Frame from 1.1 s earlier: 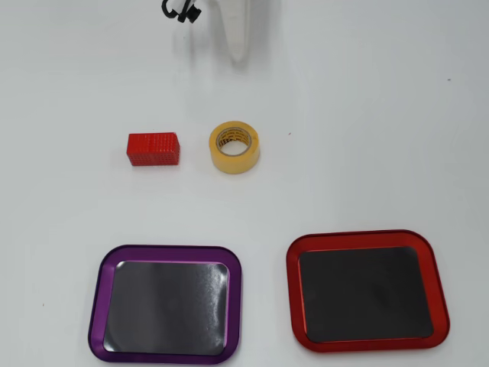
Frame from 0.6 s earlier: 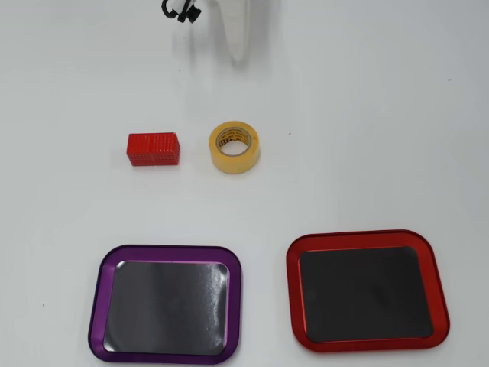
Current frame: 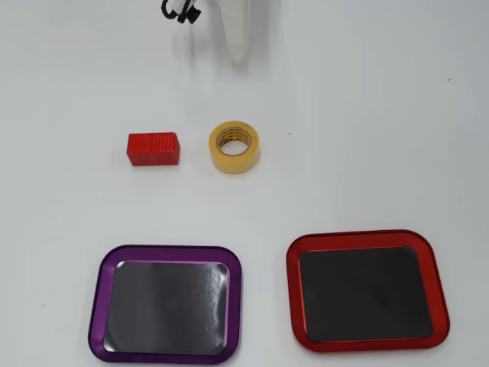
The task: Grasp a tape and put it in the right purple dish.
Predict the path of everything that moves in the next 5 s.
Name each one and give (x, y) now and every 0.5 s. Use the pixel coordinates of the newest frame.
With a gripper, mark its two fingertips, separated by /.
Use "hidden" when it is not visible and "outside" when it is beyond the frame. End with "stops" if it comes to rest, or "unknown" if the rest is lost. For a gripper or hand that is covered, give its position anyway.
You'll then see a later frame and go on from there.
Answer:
yellow tape roll: (235, 147) (235, 147) (235, 147) (235, 147) (235, 147) (235, 147) (232, 134) (227, 100) (220, 114) (204, 198) (187, 281)
white robot gripper: (238, 61)/(238, 60) (243, 44)/(243, 42) (244, 87)/(243, 82) (245, 119)/(244, 111) (247, 132)/(245, 117) (239, 141)/(238, 126) (228, 135)/(227, 125) (227, 102)/(227, 97) (218, 105)/(218, 102) (199, 168)/(201, 161) (181, 231)/(184, 221)

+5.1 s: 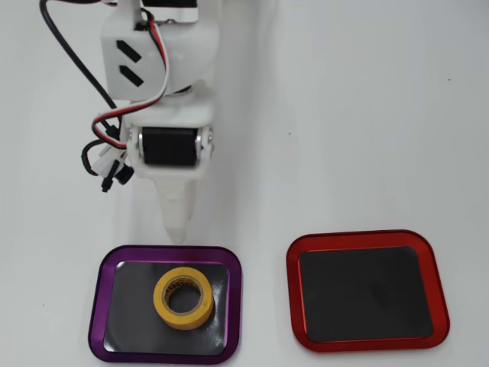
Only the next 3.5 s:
white robot gripper: (177, 244)/(180, 232) (187, 158)/(189, 150) (196, 72)/(199, 68) (222, 43)/(223, 41) (242, 68)/(242, 66) (245, 62)/(245, 60) stops

